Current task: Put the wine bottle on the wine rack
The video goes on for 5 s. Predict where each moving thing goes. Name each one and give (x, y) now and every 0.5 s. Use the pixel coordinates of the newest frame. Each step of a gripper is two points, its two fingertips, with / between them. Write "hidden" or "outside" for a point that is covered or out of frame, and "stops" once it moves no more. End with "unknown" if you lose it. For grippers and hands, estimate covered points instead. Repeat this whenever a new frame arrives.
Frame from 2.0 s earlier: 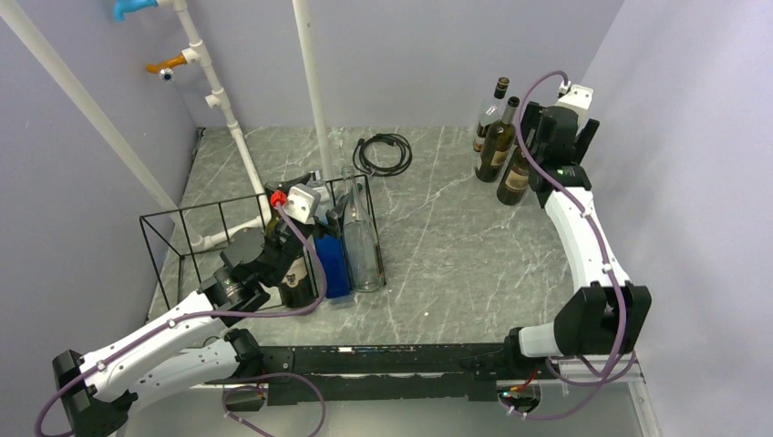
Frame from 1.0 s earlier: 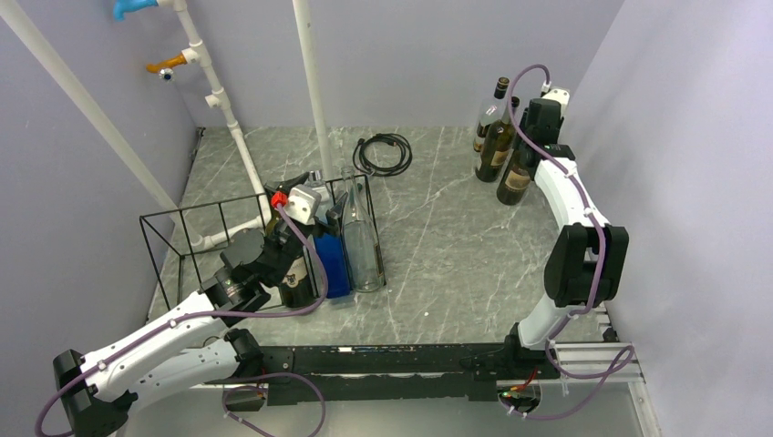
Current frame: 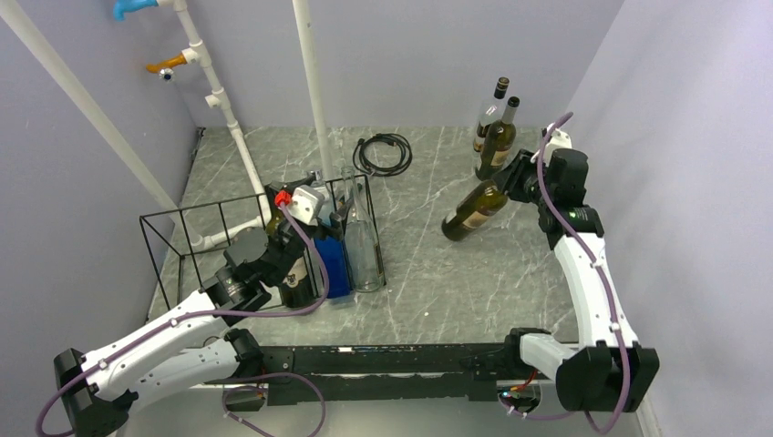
dark wine bottle with brown and white label: (481, 204) (440, 237) (422, 253) (412, 260) (405, 256) (397, 244) (376, 234) (334, 218) (299, 213) (263, 235) (250, 250)
robot's left gripper: (317, 177)/(353, 197) (390, 198)/(411, 232) (414, 223)/(433, 253) (414, 235)/(433, 258) (414, 234)/(433, 255) (403, 228)/(423, 249) (385, 216)/(407, 238) (337, 193)/(366, 210) (296, 184)/(331, 195) (241, 211)/(277, 213) (236, 239)/(270, 238)
robot's right gripper: (495, 176)/(504, 178) (454, 200)/(460, 199) (427, 215)/(433, 213) (420, 217)/(426, 214) (415, 217)/(421, 213) (414, 211)/(434, 203) (441, 195)/(471, 188) (460, 191)/(493, 188) (461, 197)/(494, 194) (455, 196)/(489, 192) (453, 206)/(487, 202)

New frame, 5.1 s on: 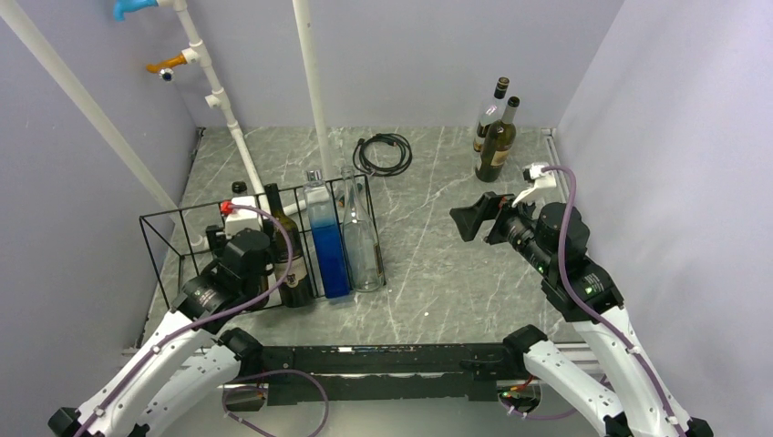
dark wine bottle with brown and white label: (249, 252) (238, 265) (245, 268) (246, 264) stops
robot's left gripper: (230, 240)/(264, 236) (217, 255)/(248, 241) (225, 264)/(255, 250) (227, 253)/(257, 240) (228, 258)/(258, 245) (228, 258)/(257, 245) (229, 263)/(265, 247) (217, 263)/(253, 243) (238, 205)/(276, 193) (288, 171)/(325, 176) (297, 175)/(332, 185)
robot's right gripper: (452, 210)/(486, 206) (453, 218)/(485, 214) (455, 219)/(488, 216) (459, 218)/(493, 215) (459, 220)/(493, 216) (462, 220)/(496, 217) (462, 220)/(497, 217) (461, 222)/(495, 219) (452, 224)/(485, 222) (446, 223)/(478, 222) (435, 208)/(469, 212)

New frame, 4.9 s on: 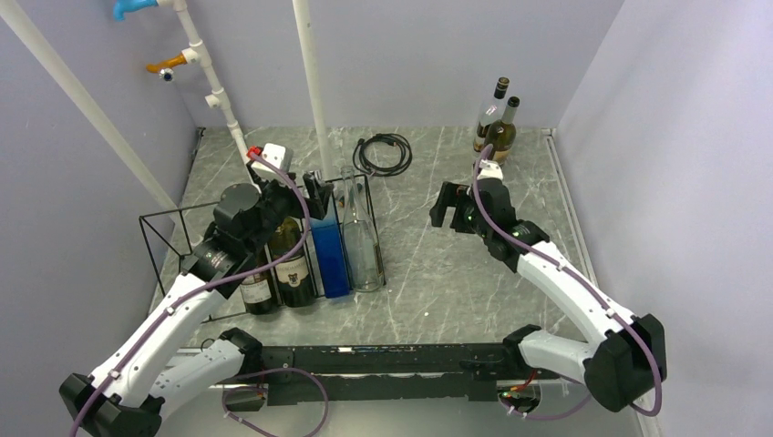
green wine bottle with silver neck: (496, 146) (496, 146) (496, 146) (496, 146) (495, 145) (494, 159) (473, 204) (457, 228) (425, 234) (402, 238) (396, 238)
robot's left gripper: (296, 175)/(332, 184) (295, 174)/(330, 184) (294, 173)/(330, 184) (294, 173)/(330, 184) (297, 174)/(332, 185) (300, 176)/(334, 186) (305, 179)/(338, 189) (336, 184)/(362, 199) (368, 208)/(392, 235) (375, 216)/(399, 241) (387, 228)/(409, 251)
robot's right gripper: (433, 211)/(466, 215) (484, 158)/(520, 167) (489, 129)/(522, 136) (485, 136)/(517, 142) (486, 135)/(517, 140) (487, 145)/(513, 149) (462, 192)/(487, 196) (455, 216)/(475, 218) (422, 219)/(439, 220) (398, 221)/(414, 220) (392, 223)/(408, 221)

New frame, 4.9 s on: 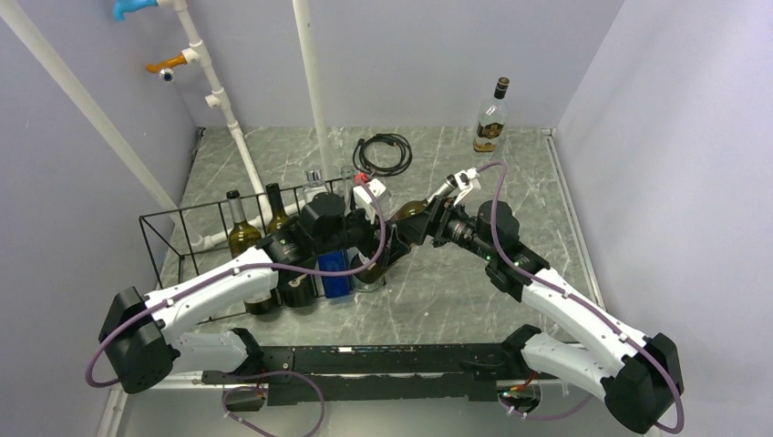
green wine bottle with silver neck: (396, 238) (395, 238) (391, 234) (351, 219) (299, 206) (246, 198) (204, 219) (201, 232) (201, 238) (200, 245) (205, 261)
robot's left gripper: (387, 225)/(409, 248) (391, 233)/(408, 252) (386, 226)/(405, 249) (363, 222)/(386, 242) (316, 202)/(347, 218) (227, 207)/(265, 206) (188, 236)/(224, 226) (187, 254)/(220, 242) stops
robot's right gripper: (394, 223)/(410, 221) (391, 224)/(407, 222) (391, 221)/(407, 219) (402, 211)/(421, 206) (413, 212)/(435, 205) (427, 216)/(449, 208) (434, 221)/(457, 211) stops

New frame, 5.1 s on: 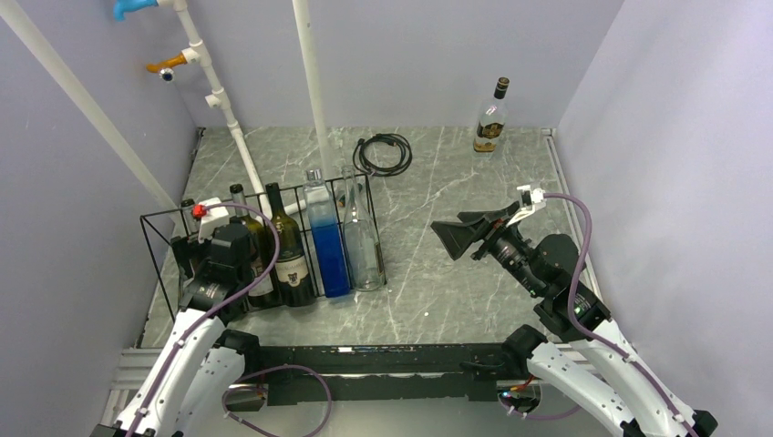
clear bottle with black and gold label: (490, 122) (490, 122) (490, 122) (490, 122) (490, 122) (490, 122) (490, 122) (490, 122) (485, 130) (454, 209) (439, 237)
robot's left gripper: (183, 255)/(221, 240) (180, 251)/(219, 232) (215, 191)/(251, 178) (338, 176)/(368, 192) (358, 186)/(384, 208) (383, 212)/(404, 236) (383, 210)/(404, 234) (380, 208)/(402, 233) (377, 205)/(400, 229) (376, 204)/(399, 227) (391, 219)/(412, 244)
robot's right gripper: (433, 221)/(458, 213) (431, 222)/(457, 213) (428, 221)/(453, 214) (422, 220)/(448, 215) (437, 194)/(475, 194) (478, 170)/(513, 175) (483, 115)/(517, 119) (477, 112)/(505, 115) (472, 122)/(498, 125) (437, 201)/(461, 200) (439, 231)/(461, 233)

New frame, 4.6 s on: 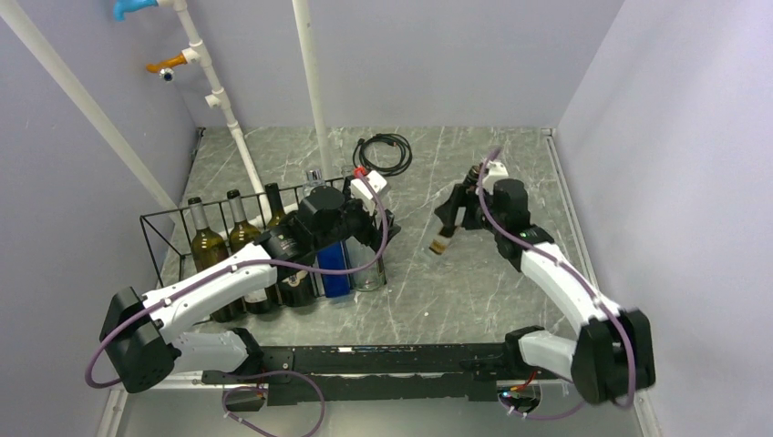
clear bottle with black and gold label: (449, 221) (436, 242) (422, 256) (409, 251) (403, 249) (397, 247) (394, 249) (391, 254) (388, 257) (384, 263) (383, 265)
robot's left gripper: (377, 205)/(400, 228) (394, 222)/(414, 248) (403, 236)/(426, 266) (393, 239)/(418, 267) (395, 238)/(412, 258) (385, 233)/(403, 255) (380, 238)/(397, 261) (384, 243)/(400, 266) (381, 243)/(397, 266) (380, 233)/(404, 263) (388, 237)/(405, 260)
robot's right gripper: (439, 209)/(464, 208) (437, 235)/(457, 238) (413, 240)/(430, 251) (405, 233)/(423, 244) (397, 232)/(414, 243) (403, 216)/(425, 224) (420, 198)/(445, 203) (415, 207)/(433, 211) (411, 214)/(419, 215) (401, 223)/(409, 224) (398, 225)/(405, 225)

